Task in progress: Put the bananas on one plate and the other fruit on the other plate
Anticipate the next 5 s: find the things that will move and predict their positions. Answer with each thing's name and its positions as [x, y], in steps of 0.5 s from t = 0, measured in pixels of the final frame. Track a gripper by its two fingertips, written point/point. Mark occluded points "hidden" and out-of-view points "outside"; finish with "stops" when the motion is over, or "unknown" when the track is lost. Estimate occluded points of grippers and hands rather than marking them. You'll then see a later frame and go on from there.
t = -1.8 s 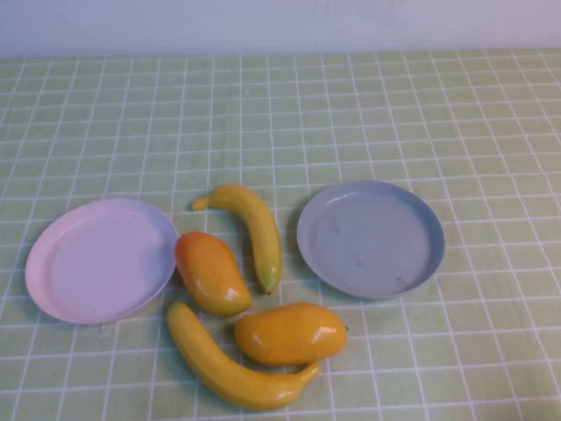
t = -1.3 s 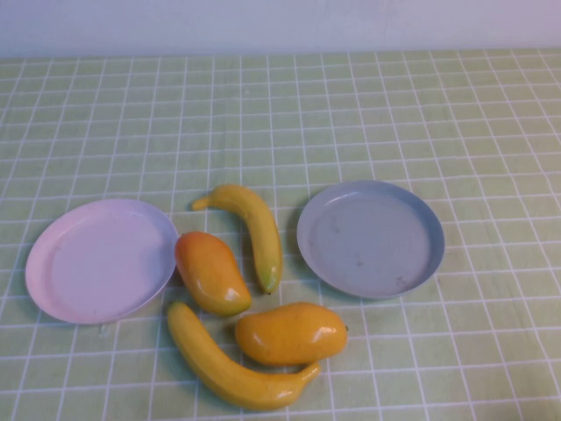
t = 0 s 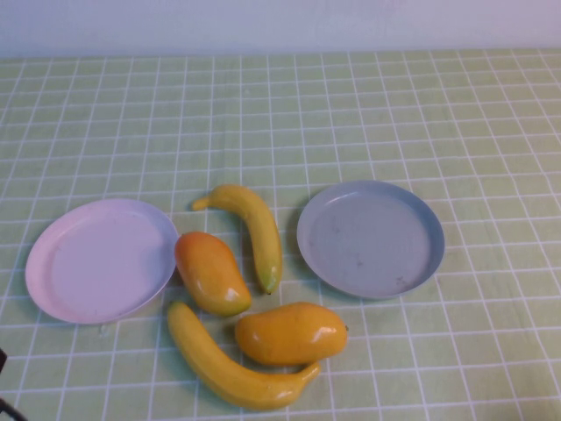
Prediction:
orange mango: [291, 334] [291, 334] [291, 334] [291, 334] [291, 334] [291, 334] [291, 337] [290, 340] [293, 330] [122, 241] [93, 244]
robot's left gripper: outside [37, 321]/[37, 321] [120, 262]/[120, 262] [268, 334]/[269, 335] [303, 308]/[307, 376] [305, 297]/[309, 362] [304, 308]/[307, 366] [301, 321]/[303, 377] [300, 311]/[305, 363] [118, 230]/[162, 253] [64, 242]/[109, 254]

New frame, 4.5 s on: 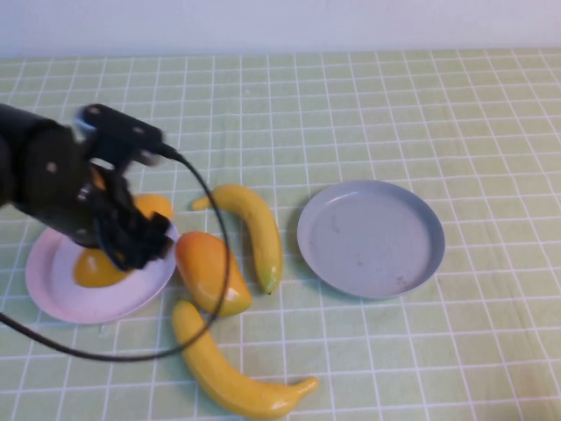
orange mango: [122, 241] [93, 244] [90, 248] [97, 251] [98, 252] [97, 253] [97, 253] [97, 254] [97, 256] [90, 258] [89, 257]
red-tinged mango: [212, 274] [212, 274] [211, 274] [210, 275] [210, 275] [209, 275] [210, 278] [199, 274] [153, 244] [139, 246] [137, 241]
robot's left gripper: [118, 230]/[162, 253] [64, 242]/[109, 254] [54, 218]/[111, 228] [166, 237]/[226, 239] [181, 254]/[241, 260] [175, 267]/[234, 274] [184, 280]/[240, 288] [189, 274]/[237, 284] [133, 238]/[183, 245] [119, 248]/[168, 255] [113, 235]/[164, 245]

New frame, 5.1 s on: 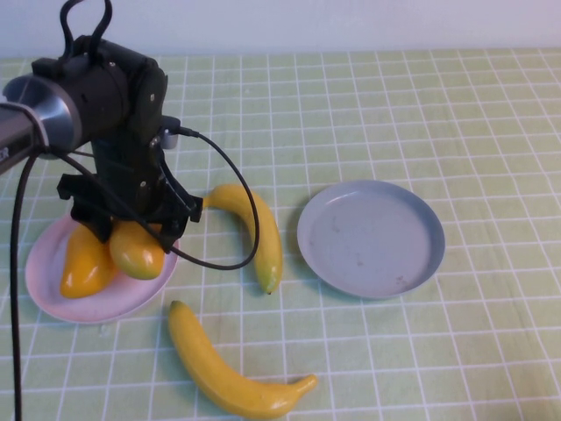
orange mango: [89, 257] [67, 260] [69, 257] stops
red-tinged mango: [137, 239] [126, 251] [145, 251] stops
robot's left gripper: [115, 236]/[166, 246] [112, 234]/[170, 245] [136, 229]/[139, 230] [100, 229]/[101, 229] [83, 323]/[83, 323] [73, 286]/[73, 286] outside outside outside stops

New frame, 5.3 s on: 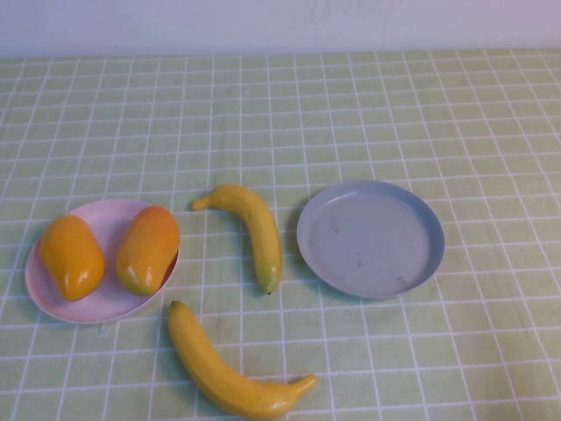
large banana: [228, 375] [228, 375] [228, 375] [228, 375] [228, 375] [228, 375] [224, 363] [240, 303] [334, 265] [394, 238] [390, 238]
robot's right gripper: outside outside outside [316, 349]/[337, 330] [219, 400]/[246, 358] [219, 419]/[243, 370] [215, 391]/[229, 364] [223, 327]/[243, 303] [377, 216]/[402, 208] [374, 240]/[399, 234] [340, 190]/[381, 175]

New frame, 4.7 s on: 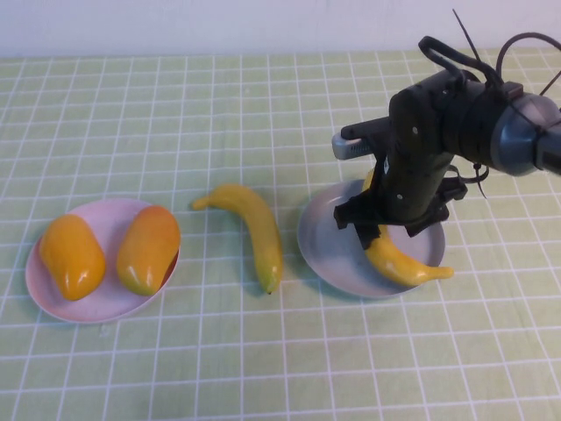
small green-tipped banana: [252, 226] [252, 226] [252, 226] [257, 218] [281, 210] [328, 223] [342, 237] [338, 242] stops
robot's right gripper: [367, 241]/[405, 232] [278, 192]/[310, 170] [246, 239]/[275, 217] [247, 241]/[266, 226] [307, 178]/[335, 172] [339, 229]/[367, 226] [339, 241]/[375, 237] [358, 220]/[380, 214] [471, 286]/[471, 286] [527, 321]/[527, 321] outside

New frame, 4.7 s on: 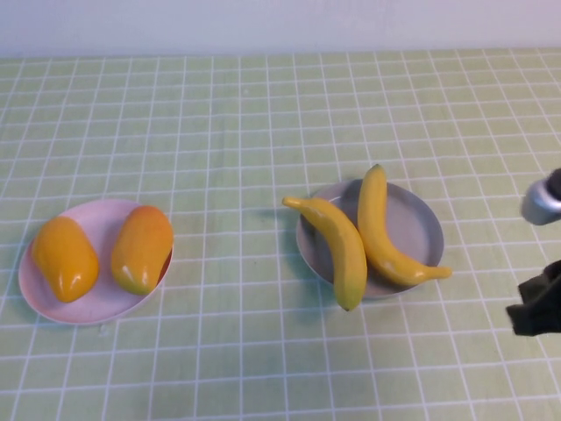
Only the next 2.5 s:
robot's right gripper: [528, 294]/[528, 294] outside outside outside outside outside

